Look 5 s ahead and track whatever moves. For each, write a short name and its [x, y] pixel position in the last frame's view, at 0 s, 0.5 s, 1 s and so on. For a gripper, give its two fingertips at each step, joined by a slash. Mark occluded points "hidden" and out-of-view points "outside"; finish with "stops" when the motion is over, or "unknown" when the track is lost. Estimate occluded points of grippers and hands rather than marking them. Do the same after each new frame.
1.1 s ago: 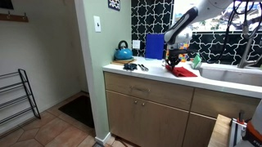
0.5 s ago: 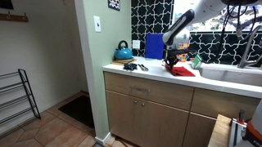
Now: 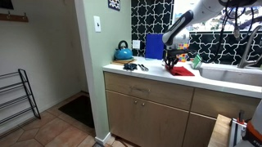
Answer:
gripper: [172, 69]/[170, 69] [179, 66]/[171, 67] [185, 66]/[176, 66] [192, 70]/[182, 70] [192, 70]/[182, 70] [193, 71]/[184, 71] [194, 71]/[186, 71] [192, 71]/[186, 71] [189, 71]/[186, 71] [185, 70]/[184, 71] [183, 68]/[183, 68]

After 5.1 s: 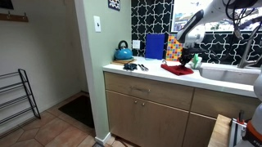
red cloth: [177, 69] [176, 68] [174, 67] [171, 66] [169, 66] [167, 66] [165, 66] [165, 66] [166, 67] stops
gripper: [183, 67]/[183, 68] [180, 64]/[180, 64] [175, 62]/[175, 62] [171, 61]/[171, 61] [166, 60]/[166, 60] [161, 63]/[161, 63] [158, 68]/[157, 69] [159, 67]/[158, 69] [164, 64]/[161, 69] [169, 60]/[164, 65] [172, 58]/[167, 62]

